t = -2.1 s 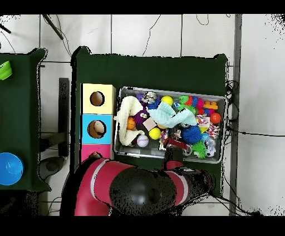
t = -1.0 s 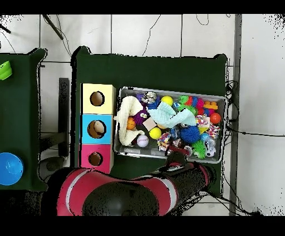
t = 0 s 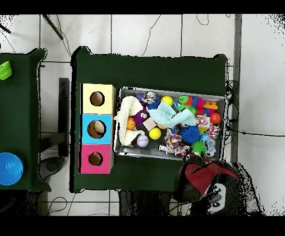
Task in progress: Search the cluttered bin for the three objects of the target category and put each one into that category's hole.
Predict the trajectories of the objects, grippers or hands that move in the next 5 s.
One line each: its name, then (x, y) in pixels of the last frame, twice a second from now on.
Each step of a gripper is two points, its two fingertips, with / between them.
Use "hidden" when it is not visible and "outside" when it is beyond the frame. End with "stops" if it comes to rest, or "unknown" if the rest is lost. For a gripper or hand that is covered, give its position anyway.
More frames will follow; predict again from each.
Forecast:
light blue cloth: (171, 115) (171, 115) (171, 115) (171, 114) (170, 114) (172, 112) (172, 107) stops
gripper: (196, 148)/(205, 152) (185, 140)/(194, 143) (171, 132)/(179, 136) (167, 127)/(174, 130) (172, 125)/(179, 129) (175, 121)/(182, 126) (175, 110)/(182, 115) (176, 100)/(183, 105) (176, 98)/(184, 103) (179, 97)/(186, 102) (175, 98)/(181, 104)

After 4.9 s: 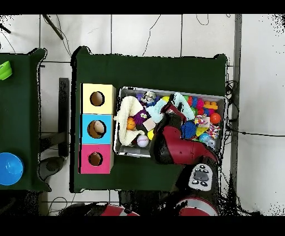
light blue cloth: (172, 107) (176, 108) (177, 107) (176, 108) (175, 113) (177, 113) (179, 116) (180, 122) (183, 130) (187, 134) (193, 135)
blue spiky ball: (155, 105) (154, 106) (154, 106) (154, 106) (156, 109) (157, 109) (160, 113) (163, 118) stops
multicoloured crinkle ball: hidden hidden hidden (172, 136) (172, 138) hidden hidden hidden (168, 144) stops
gripper: (177, 97)/(183, 103) (164, 96)/(170, 102) (159, 97)/(164, 103) (158, 101)/(163, 107) (157, 113)/(161, 119) (161, 112)/(166, 118) (167, 118)/(172, 124) (176, 132)/(183, 138) (188, 142)/(195, 148) (192, 144)/(199, 150) (198, 146)/(205, 152)

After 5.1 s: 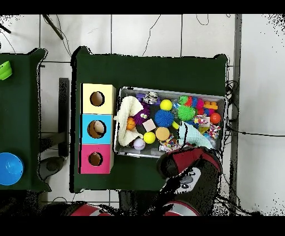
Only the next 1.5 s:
gripper: (199, 147)/(206, 153) (209, 151)/(216, 157) (220, 157)/(228, 163) (221, 157)/(229, 164)

